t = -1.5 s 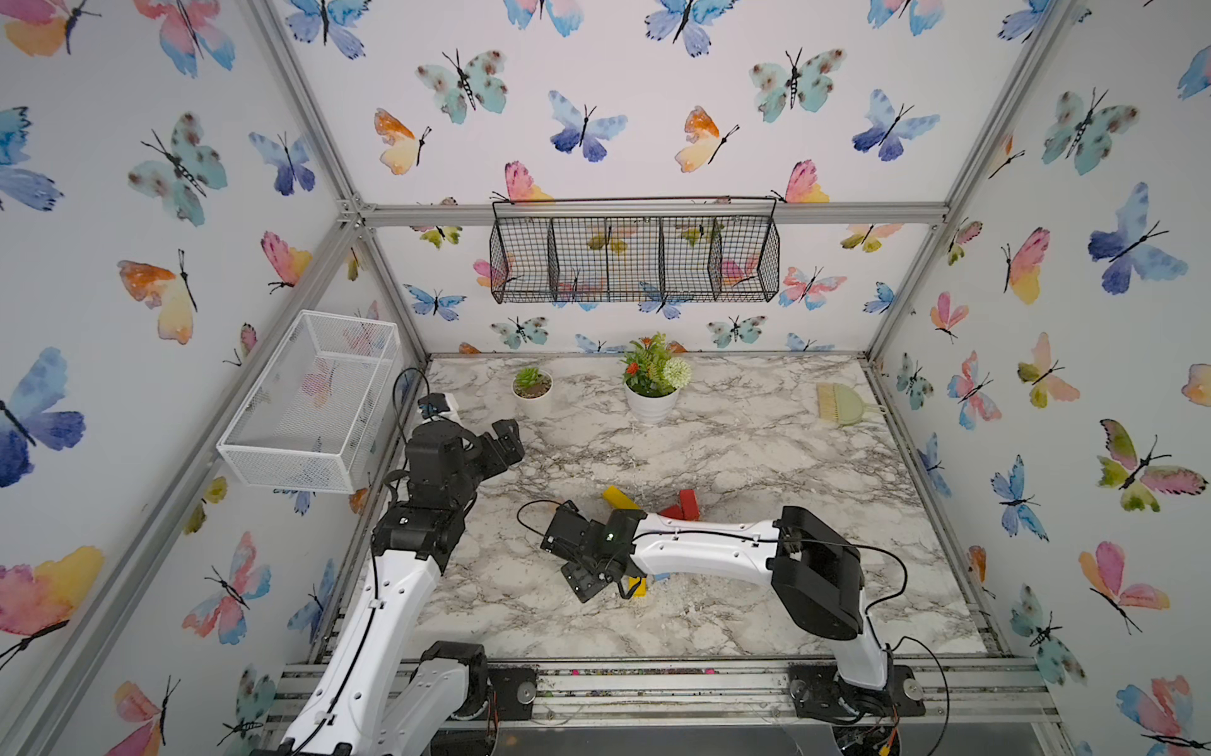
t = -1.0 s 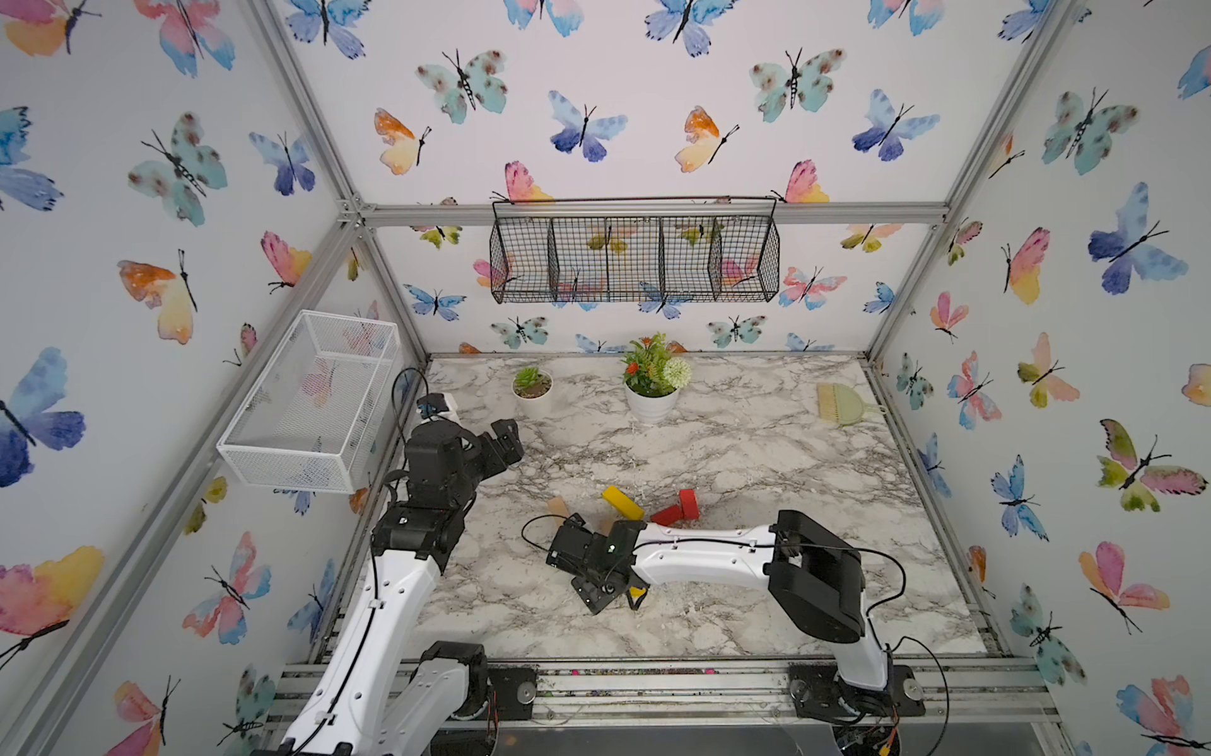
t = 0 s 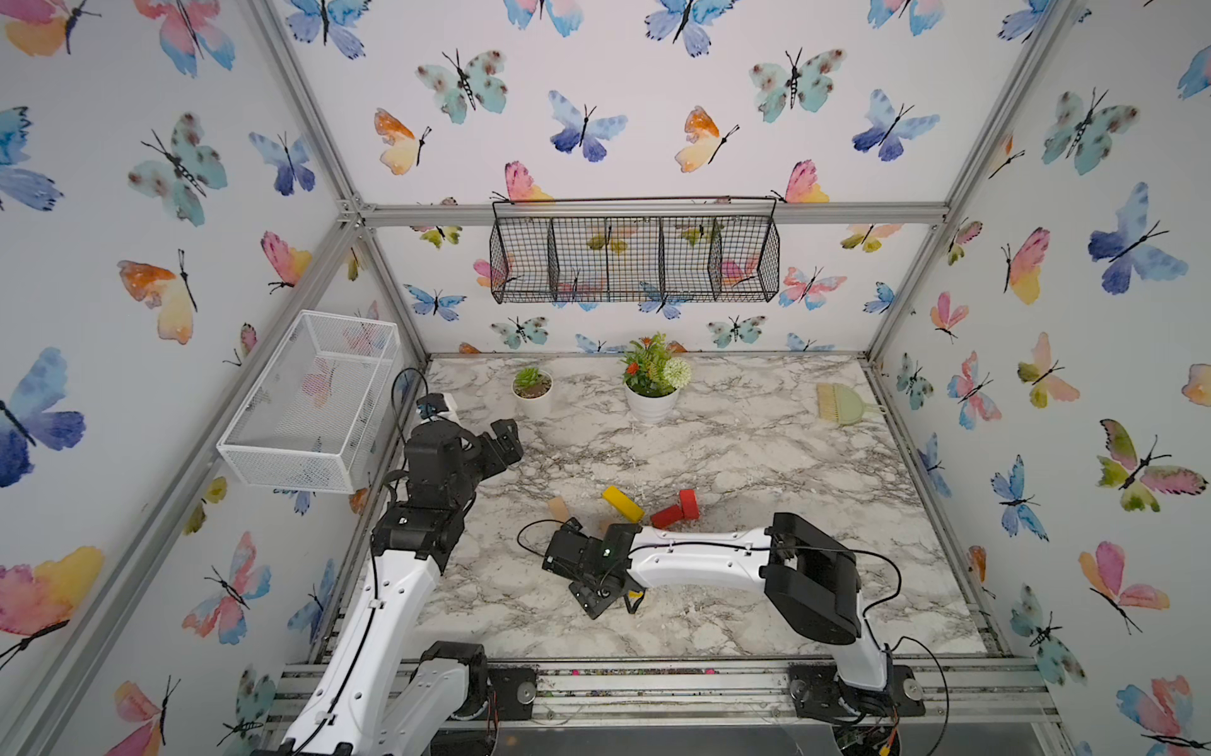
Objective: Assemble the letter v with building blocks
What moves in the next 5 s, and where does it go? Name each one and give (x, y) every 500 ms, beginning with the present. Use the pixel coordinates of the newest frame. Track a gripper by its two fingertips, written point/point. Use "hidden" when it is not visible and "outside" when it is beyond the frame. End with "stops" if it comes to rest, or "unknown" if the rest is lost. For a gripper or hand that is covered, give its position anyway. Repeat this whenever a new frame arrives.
robot's right gripper: (588, 593)/(620, 566) (591, 598)/(623, 569) (586, 597)/(619, 569) (587, 592)/(621, 565) (590, 583)/(624, 555) (626, 520)/(663, 500) (606, 533)/(639, 510) (598, 536)/(629, 514) (602, 540)/(627, 523) (611, 539)/(628, 527) (642, 524)/(660, 515)

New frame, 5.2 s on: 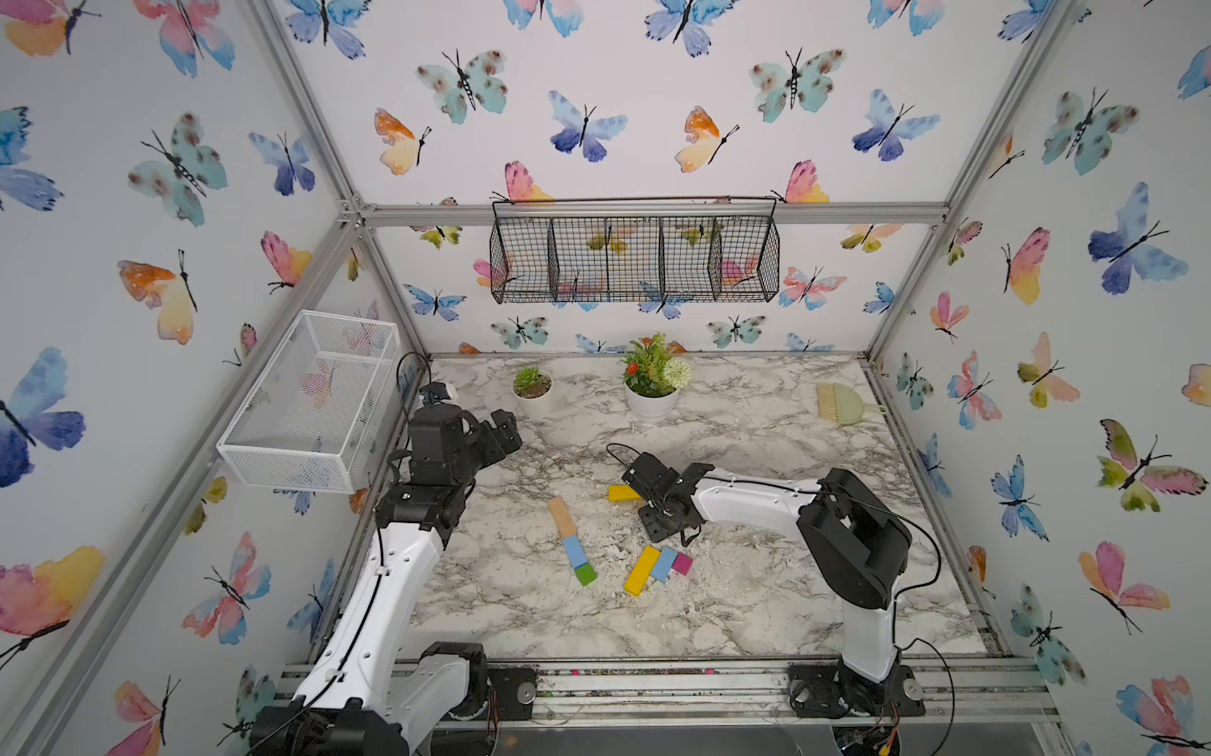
yellow long block: (641, 571) (641, 571) (641, 571) (641, 570) (641, 569) hidden hidden (645, 508) stops
light blue block: (664, 563) (664, 563) hidden hidden hidden hidden hidden (681, 544) hidden hidden hidden
robot's right gripper: (654, 521)/(672, 513) (667, 525)/(698, 511) (660, 550)/(691, 531) (639, 604)/(669, 577) (634, 606)/(667, 580) (648, 570)/(682, 549) (652, 537)/(687, 519) (654, 523)/(688, 505) (658, 552)/(689, 532) (660, 553)/(690, 534) (648, 562)/(676, 544)

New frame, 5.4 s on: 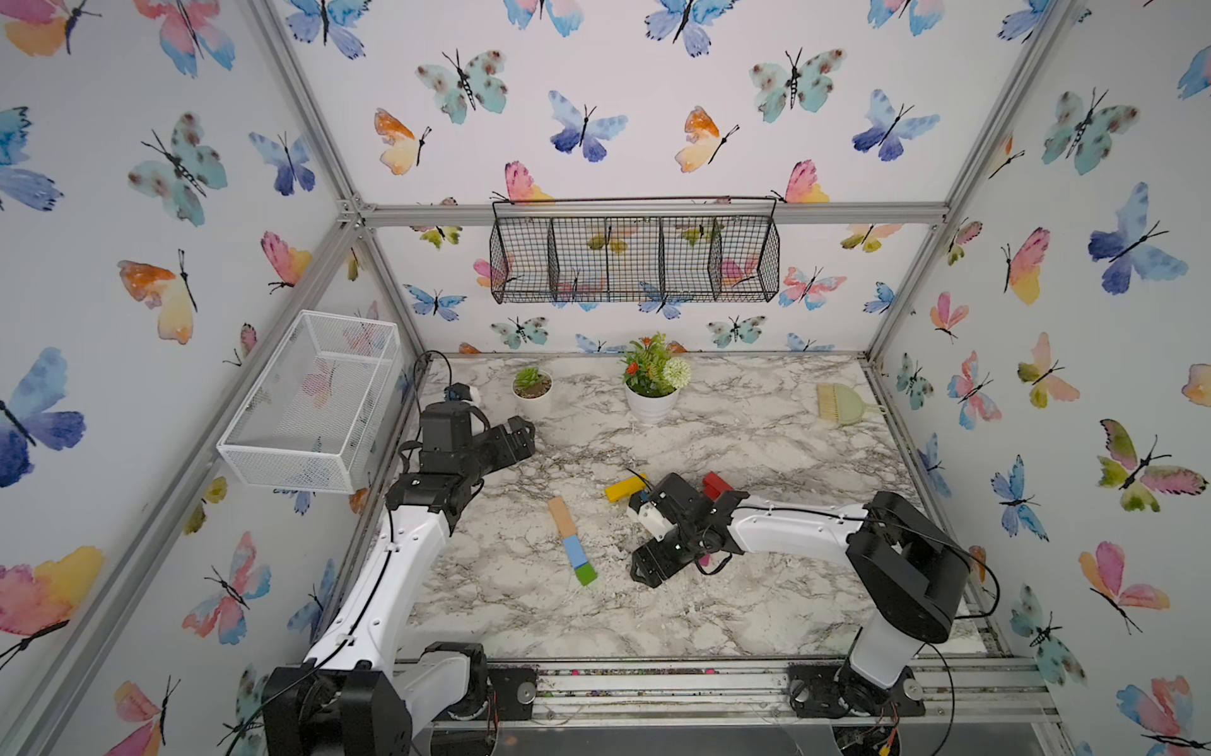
robot's left gripper: (488, 443)/(532, 427) (518, 442)/(566, 433) (582, 518)/(633, 523) (607, 558)/(658, 565) (611, 569)/(661, 574) (616, 574)/(664, 578) (624, 579)/(668, 584) (637, 576)/(676, 580) (647, 567)/(684, 573) (648, 562)/(680, 570) (642, 562)/(668, 570)
robot's right gripper: (632, 575)/(659, 557) (640, 530)/(674, 514) (727, 487)/(766, 487) (741, 473)/(785, 477) stops

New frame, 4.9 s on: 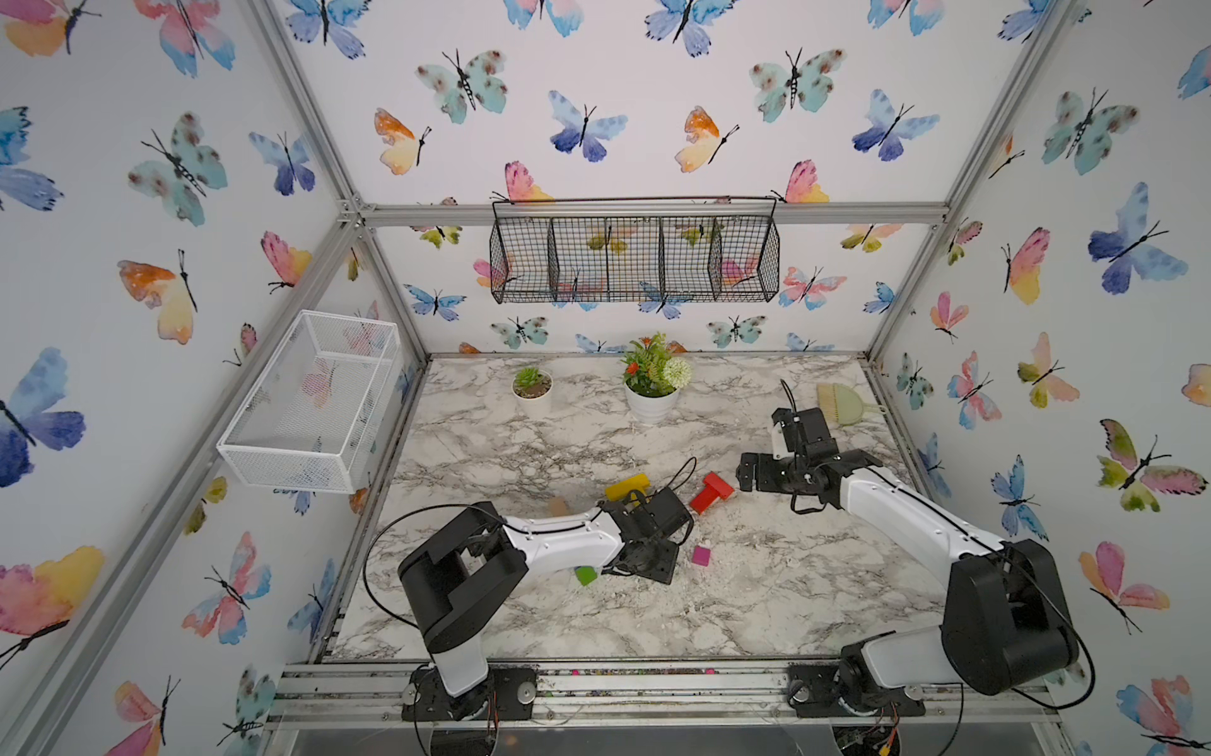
robot's left gripper: (644, 562)/(670, 570) (633, 561)/(661, 571) (638, 555)/(663, 563) (640, 556)/(655, 562) (626, 544)/(640, 551) (608, 546)/(622, 554) (603, 552)/(617, 560) (597, 551)/(616, 562) (589, 538)/(622, 557) (544, 460)/(595, 468) (477, 450)/(533, 440)
robot's right gripper: (741, 470)/(785, 474) (739, 472)/(784, 476) (739, 472)/(783, 476) (739, 472)/(783, 476) (739, 473)/(782, 476) (736, 479)/(779, 482) (735, 481)/(778, 484) (735, 481)/(778, 484) (732, 479)/(774, 482) (642, 515)/(680, 501) (598, 553)/(635, 538)

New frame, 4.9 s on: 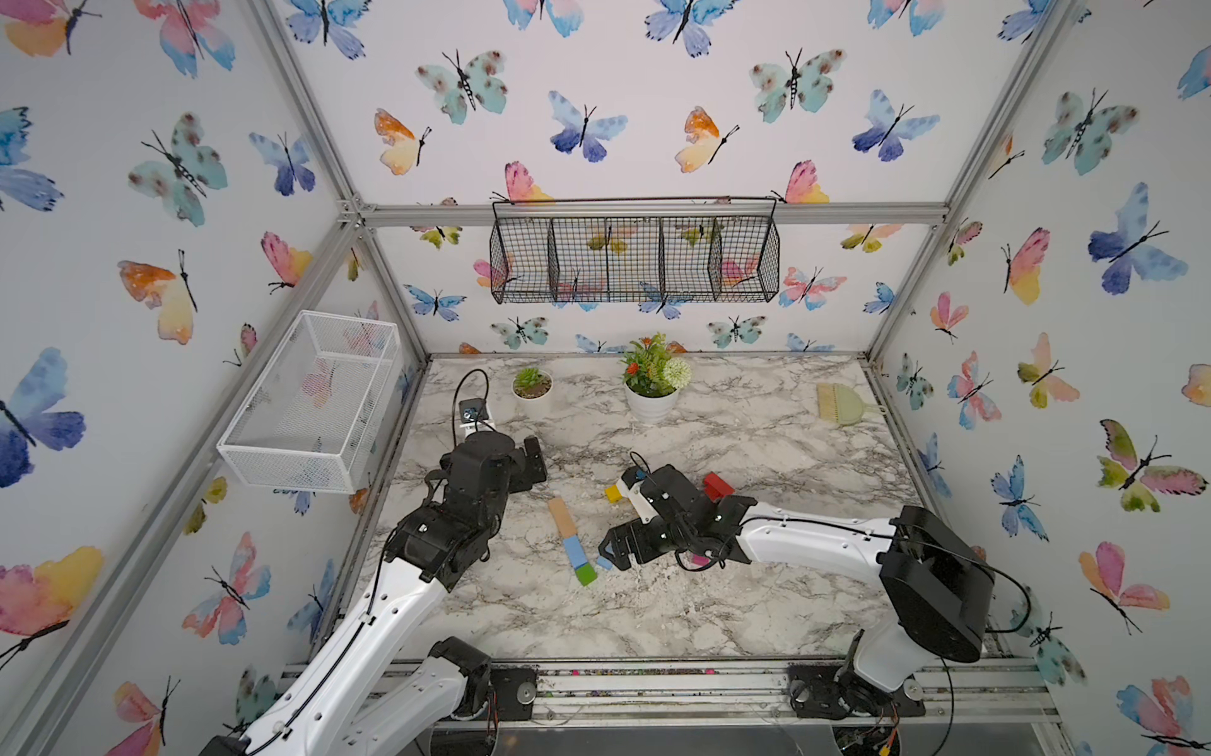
robot's right gripper: (601, 548)/(638, 532) (592, 574)/(628, 559) (580, 582)/(616, 566) (572, 586)/(607, 568) (574, 561)/(611, 538) (586, 537)/(622, 516) (583, 544)/(618, 524) (581, 549)/(615, 530) (581, 559)/(614, 538) stops

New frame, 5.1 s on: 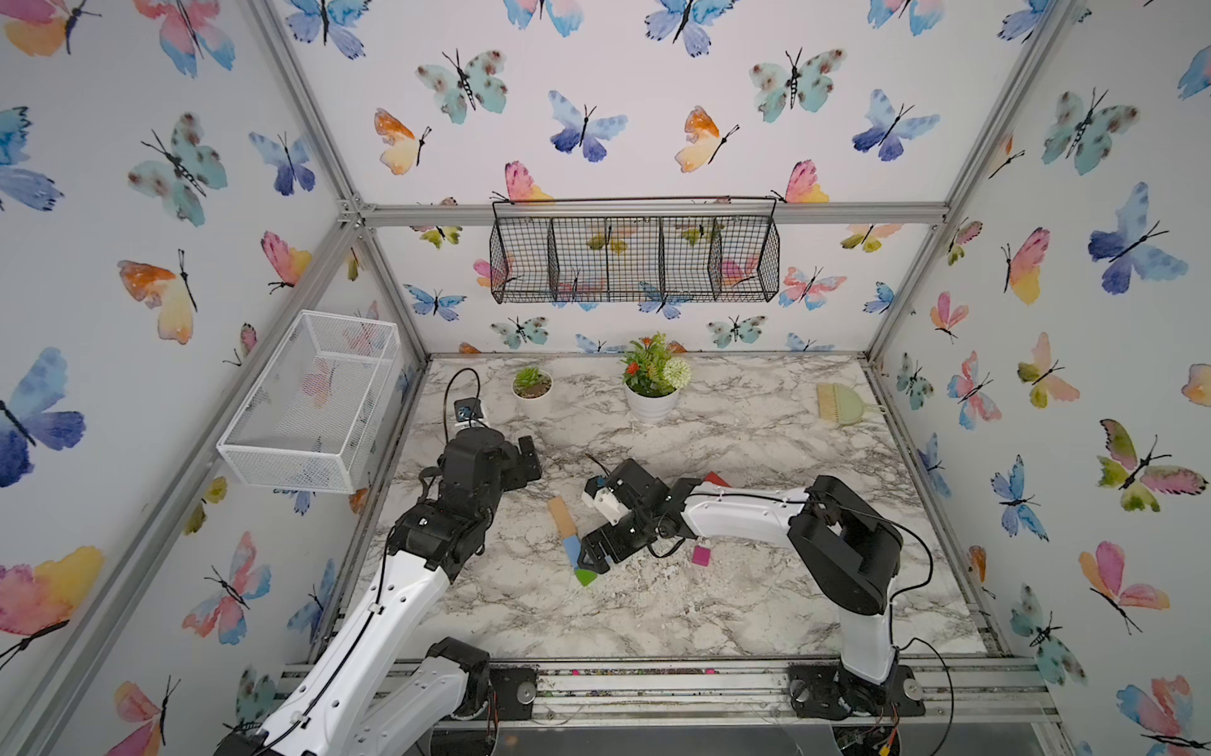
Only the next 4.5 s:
yellow long block: hidden hidden hidden hidden (647, 508) (662, 507) (678, 504) (691, 503) stops
robot's right gripper: (578, 565)/(611, 544) (576, 565)/(609, 545) (593, 549)/(631, 524) (612, 529)/(650, 503) (621, 516)/(658, 492) (639, 499)/(677, 478) (664, 491)/(703, 475) (674, 490)/(714, 475) (620, 479)/(658, 470) (605, 497)/(643, 491)

